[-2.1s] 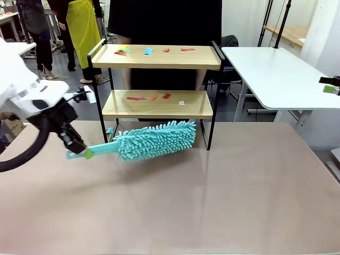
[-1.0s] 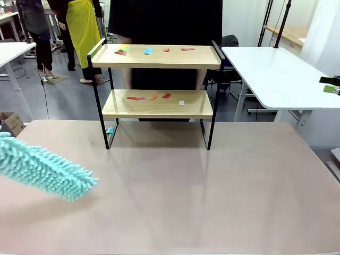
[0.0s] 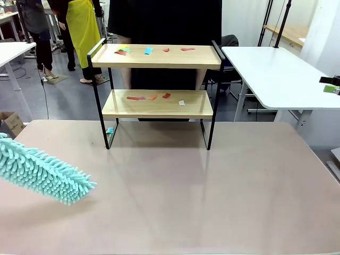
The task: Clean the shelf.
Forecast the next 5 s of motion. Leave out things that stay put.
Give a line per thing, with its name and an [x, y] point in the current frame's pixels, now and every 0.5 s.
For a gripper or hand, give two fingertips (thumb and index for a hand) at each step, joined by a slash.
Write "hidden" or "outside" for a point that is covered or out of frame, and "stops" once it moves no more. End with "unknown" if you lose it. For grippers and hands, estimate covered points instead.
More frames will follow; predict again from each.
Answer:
turquoise microfiber duster: [29, 167] [29, 167] [29, 167] [29, 167] [29, 167] [38, 158] [73, 143] [115, 127] [145, 111] [159, 105] [169, 102]
human hand: outside [158, 84]/[154, 86] [155, 88]/[151, 90] [155, 89]/[150, 91] [155, 89]/[150, 91] [155, 89]/[150, 91] [171, 81]/[171, 86] [186, 73]/[192, 80] outside outside outside
robot's left gripper: outside outside outside outside outside outside outside [54, 124]/[53, 123] [106, 126]/[102, 125] [132, 118]/[129, 117] [144, 120]/[139, 119]

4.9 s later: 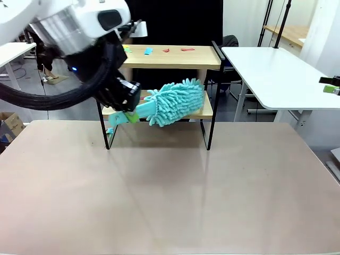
turquoise microfiber duster: [165, 103] [185, 99] [188, 97] [195, 98] [199, 99] [200, 100] [197, 103] [186, 103] [159, 99] [131, 96] [125, 94]
robot's left gripper: [136, 120]/[132, 119] [167, 121]/[162, 121] [182, 119]/[178, 119] [202, 119]/[197, 120] [206, 121]/[201, 122] [213, 122]/[208, 123] [214, 126]/[210, 127] [198, 130]/[194, 130] [163, 124]/[159, 124] [126, 122]/[122, 121] [108, 109]/[103, 107]

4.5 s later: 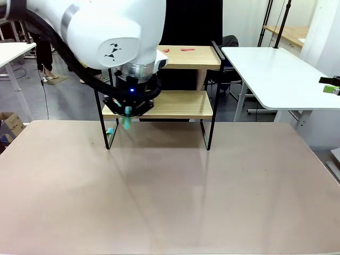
turquoise microfiber duster: [131, 96] [125, 94] [120, 91] [115, 93] [110, 93] [110, 86] [123, 85] [139, 94] [126, 105] [84, 104] [50, 129]
robot's left gripper: [126, 122]/[122, 121] [108, 109]/[103, 107] [108, 111]/[103, 110] [112, 122]/[108, 121] [93, 123]/[89, 122] [98, 109]/[94, 107] [109, 100]/[105, 98] [108, 113]/[105, 111] [68, 112]/[67, 110] [7, 85]/[7, 81] outside

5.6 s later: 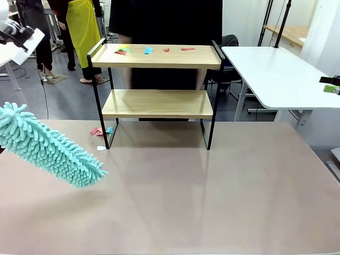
turquoise microfiber duster: [37, 141] [36, 141] [37, 141] [37, 141] [37, 141] [37, 141] [40, 138] [93, 104] [160, 45] [192, 5] [189, 6]
robot's left gripper: outside outside outside outside outside outside outside [11, 92]/[14, 88] [105, 47]/[104, 46] [160, 10]/[155, 11] [182, 1]/[175, 1]

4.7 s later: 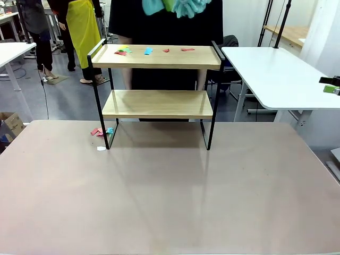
turquoise microfiber duster: [183, 1] [193, 9] [201, 31] [209, 39] [211, 45] [207, 46] [183, 43] [144, 41] [90, 31] [69, 28] [74, 25]
yellow paper scrap: [123, 47] [123, 47] [123, 47] [123, 47] [123, 47] [123, 47] [123, 47] [123, 47] hidden hidden [95, 127]
green paper scrap: [126, 50] [126, 50] [126, 50] [126, 50] [126, 50] [126, 50] [125, 50] [119, 50] [79, 96] [62, 127] [61, 143]
wide red paper scrap: [121, 53] [121, 53] [121, 53] [121, 53] [121, 53] [121, 53] [120, 53] [118, 53] [101, 117] [104, 148] [116, 155]
blue paper scrap: [148, 51] [148, 51] [148, 51] [148, 51] [148, 51] [148, 51] [145, 51] [130, 52] hidden hidden [92, 151]
small red paper scrap: [166, 50] [166, 50] [166, 50] [166, 50] [166, 50] [166, 50] [166, 50] hidden hidden hidden [109, 140]
red paper strip: [188, 49] [188, 49] [188, 49] [188, 49] [188, 49] [185, 50] [169, 50] [131, 48] [101, 93] [85, 118] [81, 129]
robot's left gripper: [171, 3]/[164, 4] [192, 11]/[185, 10] [208, 43]/[202, 42] [226, 47]/[221, 46] [227, 57]/[221, 57] [224, 59]/[219, 58] [194, 52]/[189, 52] [154, 49]/[149, 48] [99, 51]/[94, 49] [70, 34]/[64, 31] [73, 41]/[67, 38]

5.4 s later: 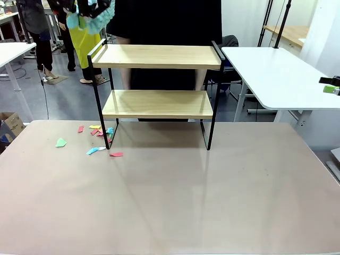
turquoise microfiber duster: [92, 13] [107, 21] [116, 32] [84, 88] [49, 127] [40, 143] [39, 145] [39, 145] [40, 144] [74, 136] [119, 126]
robot's left gripper: [83, 26]/[77, 23] [69, 38]/[65, 36] [40, 54]/[39, 53] outside outside outside outside outside outside outside/[3, 100] [49, 115]/[50, 112]
robot's right gripper: [320, 81]/[325, 88] [320, 81]/[325, 88] [320, 81]/[325, 88] [320, 81]/[325, 88] [320, 81]/[325, 88] [320, 81]/[325, 88] [320, 81]/[325, 88] [320, 81]/[325, 88] [320, 81]/[325, 88] [328, 44]/[337, 50] [331, 7]/outside

